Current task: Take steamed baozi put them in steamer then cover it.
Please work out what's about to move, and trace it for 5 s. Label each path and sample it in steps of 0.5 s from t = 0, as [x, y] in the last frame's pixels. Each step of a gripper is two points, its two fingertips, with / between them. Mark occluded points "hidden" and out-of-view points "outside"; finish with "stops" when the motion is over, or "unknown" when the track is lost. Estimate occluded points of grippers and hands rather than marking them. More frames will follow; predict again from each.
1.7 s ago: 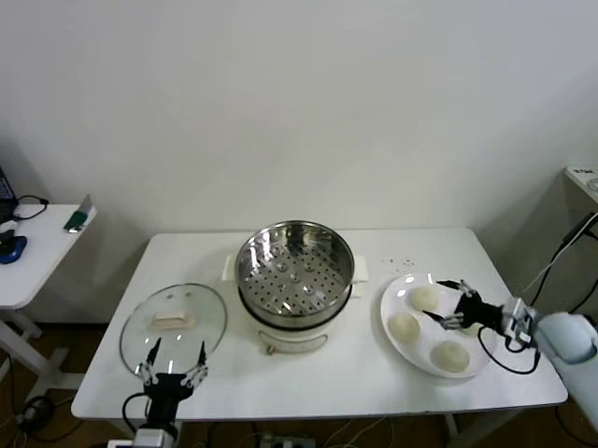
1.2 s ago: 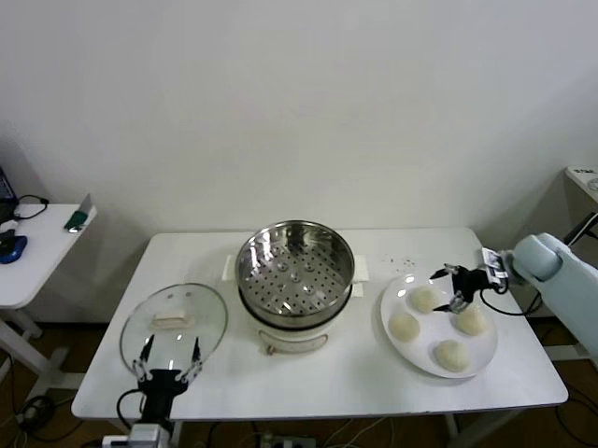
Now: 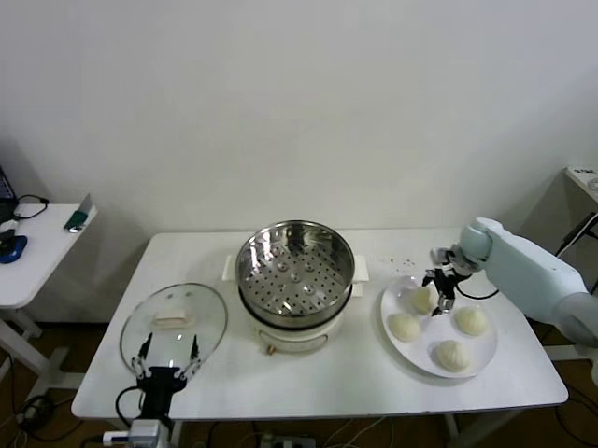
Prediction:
white baozi: [424, 300] [423, 298] [418, 282] [399, 245] [343, 225] [302, 237] [292, 254] stops
robot's right gripper: [421, 287]/[429, 315] [420, 287]/[427, 312] [418, 277]/[426, 301] [381, 226]/[399, 249] [317, 218]/[345, 231] [279, 239]/[309, 243] [278, 254]/[307, 254] [278, 247]/[310, 249] [298, 221]/[331, 232] [361, 226]/[380, 256] [400, 282]/[414, 313]

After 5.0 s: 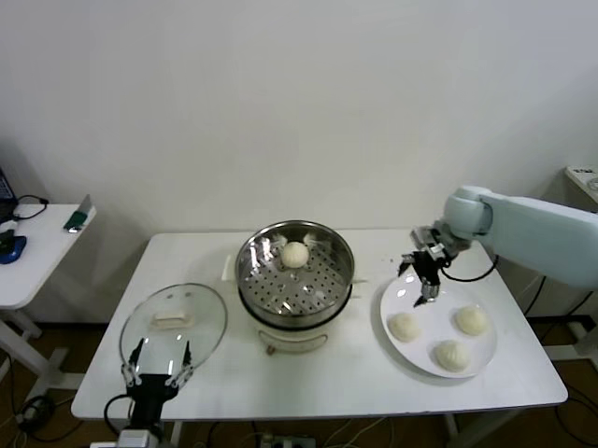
white baozi: [404, 328] [404, 328] [404, 328] [402, 325] [387, 288] [369, 242] [320, 231] [277, 257] [268, 273] [269, 276] [269, 279]
robot's left gripper: [142, 340]/[186, 342] [141, 341]/[185, 343] [143, 341]/[187, 344] [143, 343]/[187, 345] [143, 341]/[187, 343] [154, 334]/[198, 338] [151, 336]/[195, 340] [146, 332]/[191, 335] [146, 328]/[191, 330] [147, 327]/[192, 330] [149, 332]/[193, 335]
robot's right gripper: [400, 282]/[414, 313] [403, 310]/[414, 341] [400, 311]/[410, 341] [400, 313]/[408, 338] [401, 290]/[409, 314] [377, 224]/[384, 249] [306, 217]/[311, 243] [269, 252]/[275, 277] [268, 267]/[274, 292] [274, 255]/[282, 284] [336, 233]/[347, 264]

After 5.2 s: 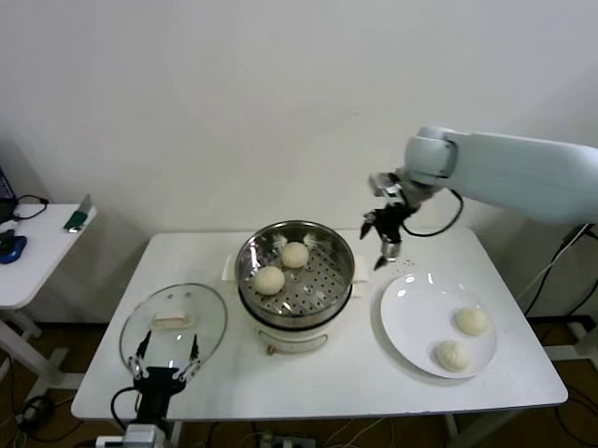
white baozi: [452, 356] [452, 356] [452, 356] [452, 356] [452, 355] [450, 354] [446, 346] [432, 303] [384, 259] [331, 263] [304, 289]
robot's left gripper: [150, 333]/[194, 336] [148, 337]/[192, 339] [144, 345]/[188, 347] [143, 346]/[188, 348] [143, 348]/[187, 350] [142, 349]/[186, 351] [141, 349]/[186, 351] [142, 347]/[187, 349] [142, 348]/[186, 350] [139, 346]/[183, 348] [136, 347]/[181, 348]
robot's right gripper: [368, 245]/[380, 276] [419, 297]/[433, 330] [437, 327]/[453, 360] [440, 335]/[457, 368] [441, 338]/[458, 369] [441, 341]/[457, 369] [439, 338]/[453, 365] [419, 289]/[440, 311] [368, 247]/[397, 262] [309, 262]/[340, 266] [284, 299]/[315, 298]

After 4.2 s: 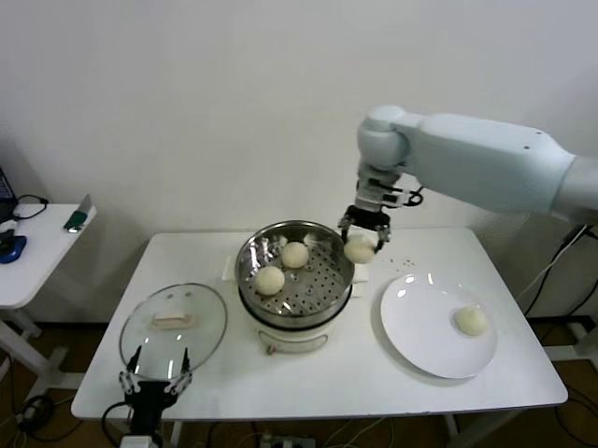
white baozi: [360, 248] [312, 273] [298, 299] stops
white baozi: [472, 320] [472, 320] [472, 320] [472, 320] [472, 320] [472, 320] [472, 320] [470, 320] [468, 320] [464, 304] [423, 247]
robot's right gripper: [340, 247]/[371, 257] [295, 279]/[326, 280] [282, 304]/[314, 301] [279, 295]/[317, 292] [319, 239]/[351, 258] [396, 252]/[414, 281] [444, 285]/[459, 316] [463, 303]/[478, 334] [461, 307]/[475, 336] [459, 299]/[471, 325] [418, 236]/[427, 262]

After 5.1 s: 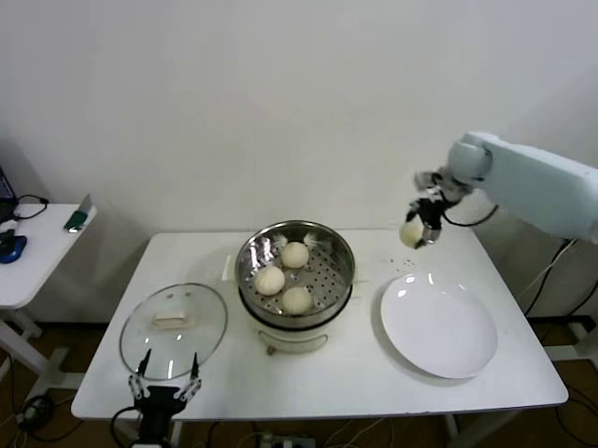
white baozi: [413, 234] [381, 247] [350, 260] [324, 271] stops
robot's left gripper: [149, 351]/[193, 354] [152, 349]/[196, 352] [148, 346]/[192, 349] [147, 341]/[191, 343] [145, 338]/[189, 340] [144, 335]/[188, 339] [142, 328]/[187, 333] [133, 318]/[177, 328] [155, 312]/[177, 334] [175, 308]/[179, 331] [174, 302]/[174, 324]
robot's right gripper: [405, 224]/[413, 250] [335, 219]/[341, 246] [313, 251]/[319, 278] [319, 261]/[324, 288] [318, 252]/[324, 282] [315, 221]/[317, 254] [321, 194]/[307, 227] [377, 197]/[348, 218] [439, 244]/[406, 254] [464, 264]/[429, 273] [462, 271]/[428, 279]

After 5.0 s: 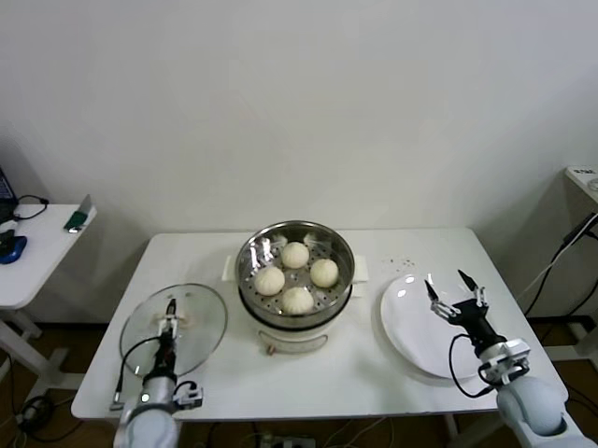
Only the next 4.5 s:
glass lid with white handle: [174, 331] [174, 331] [171, 331] [157, 326] [144, 315] [177, 295] [211, 275] [246, 258] [283, 261] [294, 267]
robot's left gripper: [174, 302]/[174, 324] [173, 289]/[172, 310] [174, 292]/[175, 305] [167, 295]/[168, 297] [139, 283]/[140, 285] [126, 254]/[127, 256] [178, 235]/[179, 238] [242, 225]/[243, 228] [282, 223]/[282, 226] [294, 229]/[295, 232]
robot's right gripper: [462, 271]/[428, 279] [458, 273]/[424, 282] [454, 277]/[421, 286] [457, 279]/[424, 289] [459, 277]/[426, 287] [454, 273]/[422, 284] [447, 268]/[416, 278] stops

